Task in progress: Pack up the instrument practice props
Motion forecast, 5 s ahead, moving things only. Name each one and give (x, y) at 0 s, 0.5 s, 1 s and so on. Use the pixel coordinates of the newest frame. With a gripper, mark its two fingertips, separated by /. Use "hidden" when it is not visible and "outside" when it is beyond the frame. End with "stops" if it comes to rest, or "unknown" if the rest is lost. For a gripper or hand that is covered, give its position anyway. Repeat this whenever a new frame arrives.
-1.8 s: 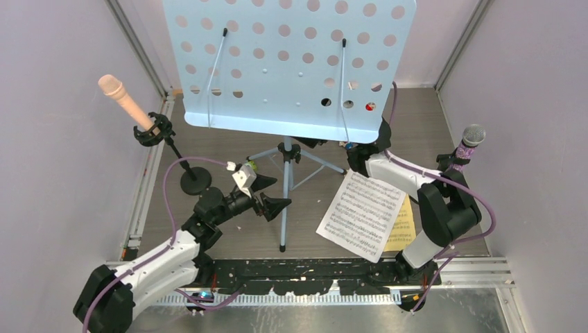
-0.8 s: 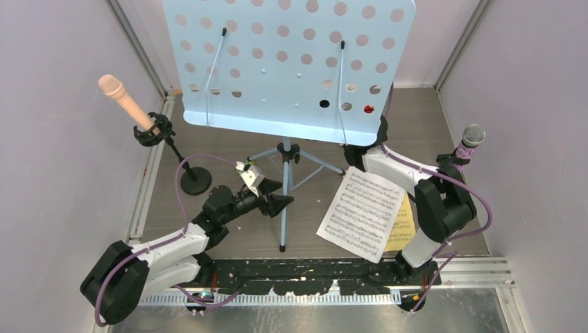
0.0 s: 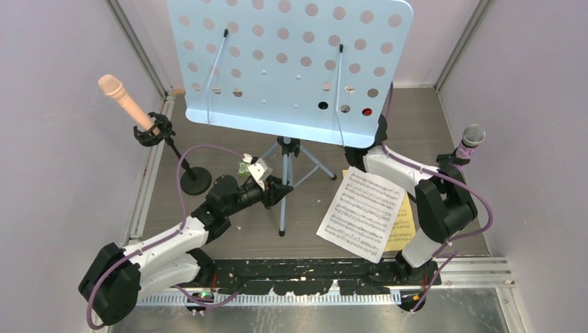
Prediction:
light blue music stand: (288, 75) (285, 88) (288, 87) (295, 88) (297, 88) (301, 86) (305, 84) (293, 77) (279, 77) (273, 81) (276, 107)
robot's left gripper: (288, 181)/(291, 185) (289, 173)/(291, 176) (266, 157)/(287, 178) (275, 156)/(295, 174) (290, 143)/(309, 161) (303, 152)/(310, 162) (294, 167)/(301, 176) (290, 170)/(298, 178) (289, 176)/(296, 184) (283, 184)/(292, 188) (272, 186)/(282, 188)
robot's right gripper: (280, 126)/(279, 120) (277, 140)/(277, 134) (278, 136)/(279, 130) (283, 135)/(285, 129) (282, 135)/(284, 130) (286, 133)/(288, 128) (284, 135)/(287, 131) (276, 133)/(279, 129) (271, 137)/(274, 133) (269, 136)/(273, 135) (269, 138)/(273, 138)

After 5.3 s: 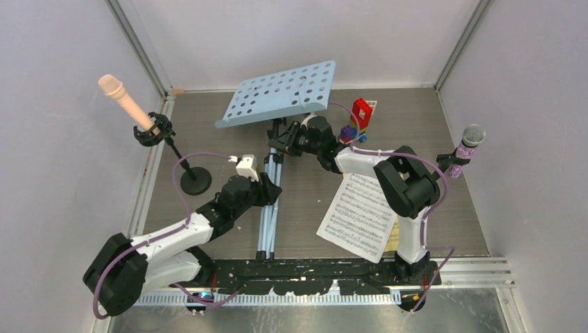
light blue music stand: (277, 124) (286, 131) (297, 133) (297, 136) (297, 136) stops
robot's left gripper: (268, 187)/(279, 188) (266, 178)/(277, 178) (269, 147)/(269, 147) (266, 149)/(271, 149) (238, 149)/(260, 145) (223, 169)/(250, 164) (221, 176)/(248, 170) (212, 179)/(240, 171) (204, 180)/(229, 171) (197, 172)/(222, 162) (164, 134)/(195, 120)
robot's right gripper: (272, 143)/(275, 145) (277, 140)/(279, 142) (297, 138)/(306, 147) (301, 136)/(313, 144) (293, 157)/(310, 160) (289, 181)/(308, 184) (279, 176)/(299, 177) (310, 174)/(334, 173) (329, 179)/(355, 177) (330, 186)/(357, 183) (330, 187)/(356, 184)

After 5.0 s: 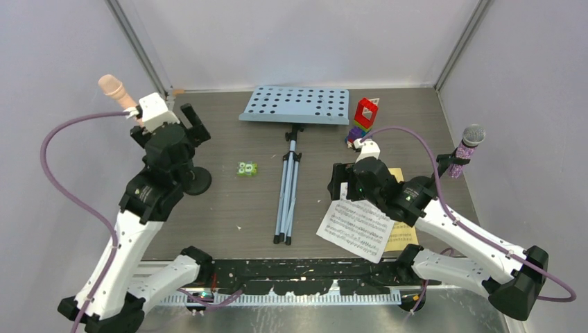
peach toy microphone: (125, 101) (125, 101) (125, 101) (125, 101) (125, 101) (125, 101) (122, 93) (120, 78) (190, 81) (262, 140) (271, 184)
robot's left gripper: (165, 131)/(196, 118) (140, 126)/(170, 111) (116, 122)/(144, 102) (122, 120)/(148, 102) (122, 112)/(145, 98) (126, 106)/(139, 99) (121, 102)/(132, 96) (113, 79)/(126, 73) (188, 69)/(200, 68) (277, 152)/(286, 154) (272, 183)/(281, 185)
robot's right gripper: (330, 187)/(356, 184) (329, 189)/(355, 186) (326, 191)/(352, 187) (326, 191)/(352, 187) (326, 192)/(352, 188) (324, 192)/(350, 188) (324, 192)/(349, 188) (324, 193)/(349, 189) (332, 187)/(357, 185) (347, 186)/(372, 185) (349, 189)/(375, 189)

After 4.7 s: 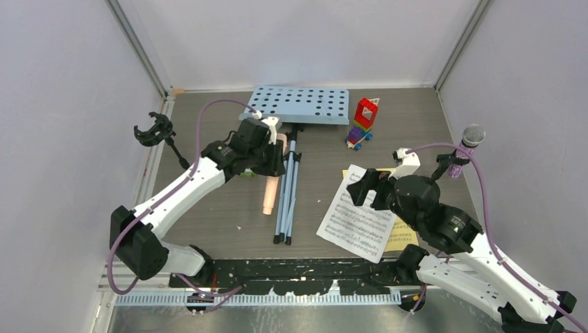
peach toy microphone: (275, 172) (268, 194) (267, 193) (266, 191) (260, 190) stops
robot's left gripper: (274, 170)/(283, 171) (267, 191)/(276, 192) (267, 189)/(276, 189) (261, 188)/(275, 189) (257, 178)/(275, 179) (260, 158)/(279, 162) (352, 151)/(368, 169) (417, 139)/(433, 164) (435, 147)/(449, 173) (443, 145)/(456, 169) (440, 152)/(452, 171)
robot's right gripper: (349, 187)/(374, 187) (349, 192)/(375, 192) (350, 193)/(376, 193) (352, 195)/(378, 196) (358, 188)/(387, 187) (385, 162)/(417, 164) (433, 159)/(460, 165) (441, 170)/(469, 176) (449, 175)/(477, 182) (445, 176)/(473, 183) (444, 176)/(472, 183)

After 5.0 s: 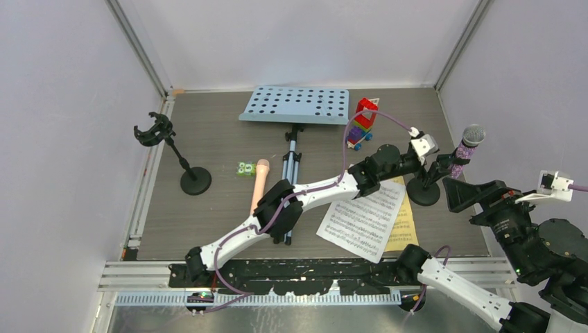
purple glitter microphone: (467, 149) (467, 149) (466, 147) (470, 146) (470, 140) (466, 132) (433, 134) (393, 144) (371, 148) (355, 155) (334, 162)
black round-base microphone stand: (433, 181) (433, 181) (433, 181) (430, 183) (428, 177) (424, 169) (391, 170) (351, 179) (333, 186) (327, 192) (323, 198)
robot's left gripper: (440, 152)/(452, 171) (444, 157)/(449, 166) (444, 156)/(450, 165) (448, 151)/(454, 160) (451, 148)/(457, 156) (443, 134)/(448, 143) (409, 137)/(414, 146) (373, 145)/(378, 154) (351, 152)/(357, 160) (338, 159)/(344, 167) (318, 168)/(331, 185)
robot's right gripper: (445, 176)/(472, 183) (444, 178)/(471, 184) (443, 178)/(470, 184) (442, 179)/(468, 185) (438, 180)/(463, 184) (414, 189)/(436, 183) (415, 186)/(438, 180) (410, 186)/(434, 181) (408, 185)/(433, 181) (407, 185)/(433, 182) (401, 187)/(427, 183)

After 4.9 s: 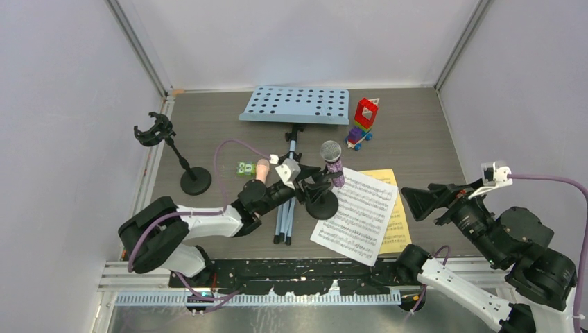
robot's left gripper: (321, 168)/(330, 182) (307, 166)/(321, 192) (310, 173)/(323, 201) (320, 168)/(334, 193) (321, 171)/(333, 190) (322, 171)/(335, 191) (322, 171)/(334, 191) (322, 171)/(334, 190) (323, 173)/(329, 181) (323, 173)/(329, 181) (321, 169)/(335, 187)
robot's right gripper: (402, 187)/(427, 183) (388, 187)/(415, 180) (365, 190)/(391, 176) (367, 189)/(393, 175) (336, 180)/(358, 160) (325, 168)/(345, 149) (327, 165)/(341, 152) (329, 161)/(340, 152) stops

